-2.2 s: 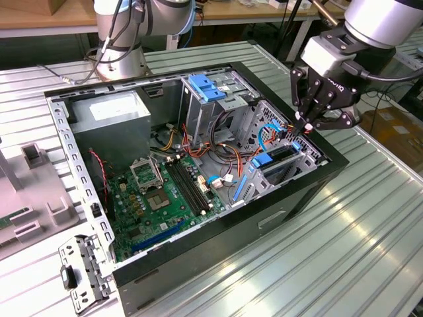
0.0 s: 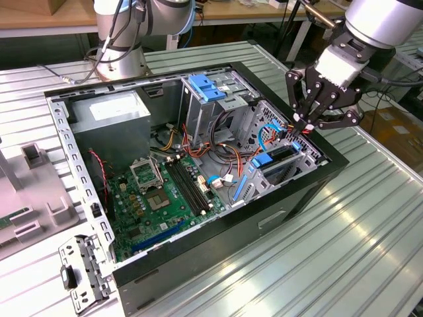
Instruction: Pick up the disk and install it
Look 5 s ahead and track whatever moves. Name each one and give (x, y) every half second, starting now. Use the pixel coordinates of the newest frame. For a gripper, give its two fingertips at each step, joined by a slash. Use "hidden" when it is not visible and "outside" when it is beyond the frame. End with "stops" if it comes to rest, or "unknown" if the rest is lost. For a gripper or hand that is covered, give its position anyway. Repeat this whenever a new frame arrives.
gripper: (301, 129)/(301, 129) (301, 129)/(301, 129) (300, 129)/(301, 129) (300, 129)/(300, 130) (300, 130)/(300, 130) (299, 130)/(299, 130) (299, 130)/(299, 130) (298, 130)/(301, 131) (292, 128)/(306, 133) (294, 127)/(309, 132) (298, 127)/(312, 131)

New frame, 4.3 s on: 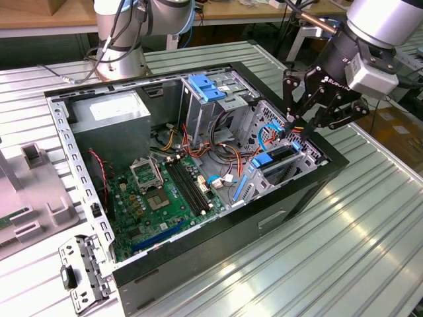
gripper: (293, 127)/(307, 132) (297, 127)/(311, 131) (300, 126)/(314, 131) (303, 126)/(317, 130) (307, 124)/(321, 129) (310, 124)/(323, 129) (312, 124)/(325, 129) stops

